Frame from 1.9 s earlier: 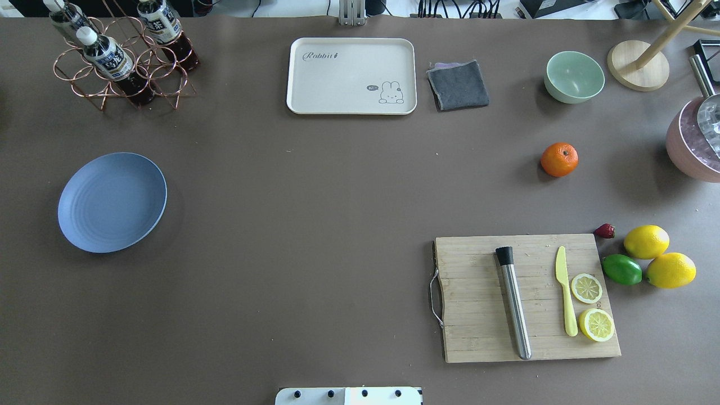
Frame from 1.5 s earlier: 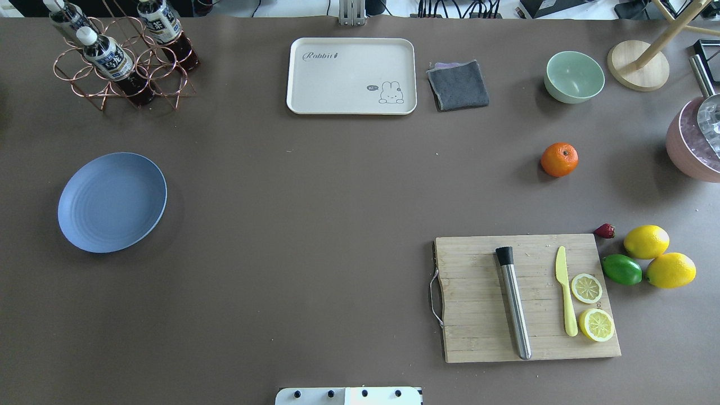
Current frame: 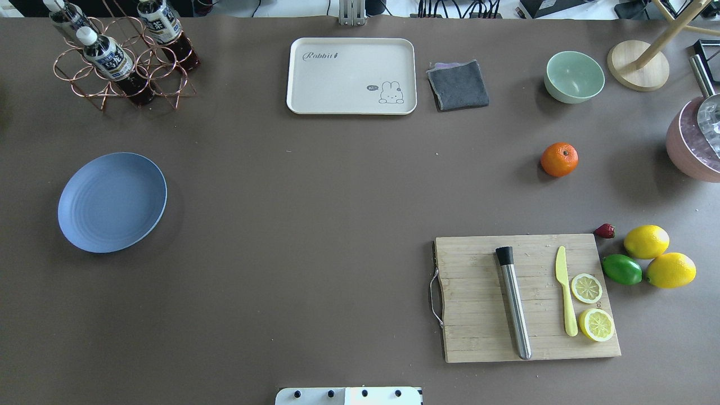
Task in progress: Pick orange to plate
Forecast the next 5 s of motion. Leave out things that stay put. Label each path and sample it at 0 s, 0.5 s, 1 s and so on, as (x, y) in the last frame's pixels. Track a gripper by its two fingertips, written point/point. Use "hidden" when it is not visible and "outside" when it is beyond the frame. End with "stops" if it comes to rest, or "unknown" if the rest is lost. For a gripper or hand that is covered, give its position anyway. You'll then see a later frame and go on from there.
blue plate: (112, 202) (112, 202) (112, 202) (113, 203) (117, 208) (122, 213) (188, 185) (271, 167) (351, 192) (359, 197) (354, 199)
robot's left gripper: outside outside (0, 140)/(31, 152) (61, 174)/(91, 183) (62, 196)/(86, 203) (79, 202)/(82, 203) (120, 166)/(121, 166) (237, 173)/(239, 173) (308, 199)/(310, 198) (307, 201)/(309, 201) (282, 189)/(296, 188)
robot's right gripper: outside outside (686, 159)/outside (638, 160)/(681, 162) (633, 156)/(675, 158) stops

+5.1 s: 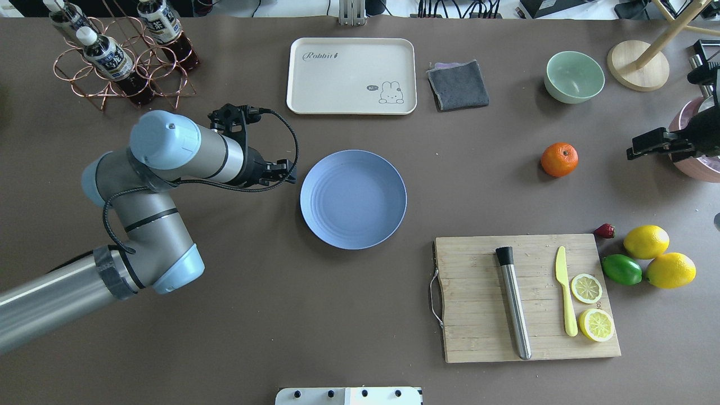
orange: (559, 160) (559, 160) (559, 160) (559, 160) (559, 160) (559, 160) (559, 160) (542, 160) (487, 161) (431, 162) (370, 183)
robot's left gripper: (269, 182)/(291, 180) (134, 132)/(174, 136) outside/(2, 120) outside outside outside outside outside outside outside outside
robot's right gripper: (629, 155)/(671, 157) (616, 145)/(657, 147) (598, 139)/(639, 140) (571, 129)/(612, 130) (553, 131)/(593, 132) (543, 142)/(583, 143) (537, 152)/(576, 152) (539, 158)/(577, 158) (513, 155)/(544, 157) (419, 154)/(450, 162) (351, 174)/(381, 183)

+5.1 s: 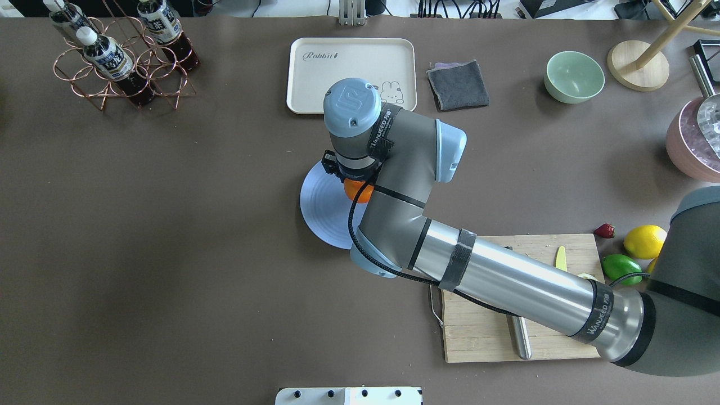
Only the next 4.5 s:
orange: (360, 187) (354, 199) stops
robot's right gripper: (348, 178)/(378, 187) (343, 192)/(373, 200) (339, 179)/(378, 189) (416, 127)/(458, 133) (580, 100)/(624, 97) outside outside outside stops

